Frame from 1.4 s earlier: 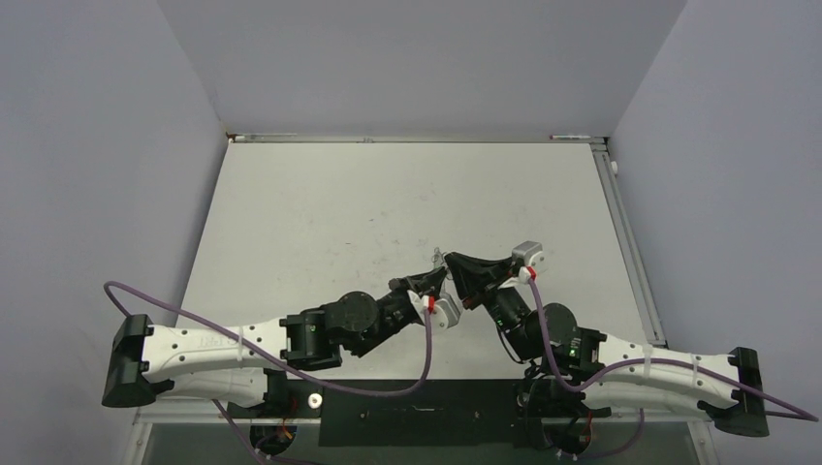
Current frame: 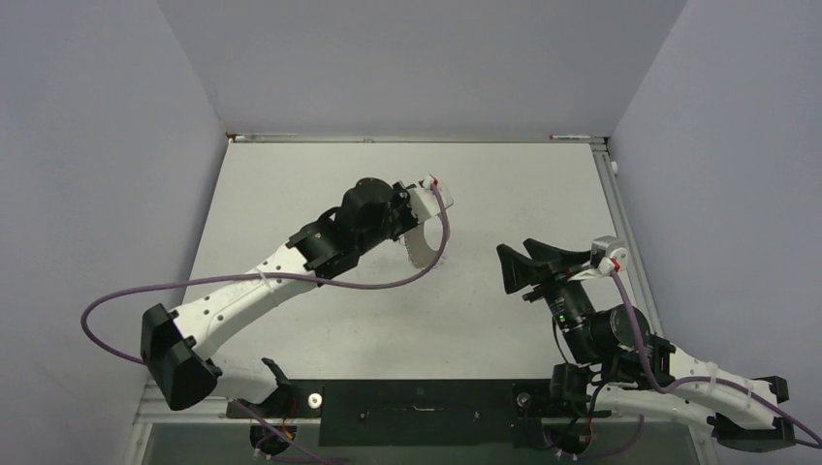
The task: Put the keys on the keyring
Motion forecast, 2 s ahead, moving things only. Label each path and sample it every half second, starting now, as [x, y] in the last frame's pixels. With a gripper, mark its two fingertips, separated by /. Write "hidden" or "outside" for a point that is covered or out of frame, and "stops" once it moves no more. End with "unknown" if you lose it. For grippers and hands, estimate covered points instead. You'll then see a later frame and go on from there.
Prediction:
large flat metal keyring: [421, 243] [436, 258] [438, 277] [435, 285] [435, 285]
robot's left gripper: [413, 202]/[414, 204] [425, 203]/[427, 205] [397, 267]/[405, 273] [342, 235]/[381, 244] [286, 247]/[330, 254]

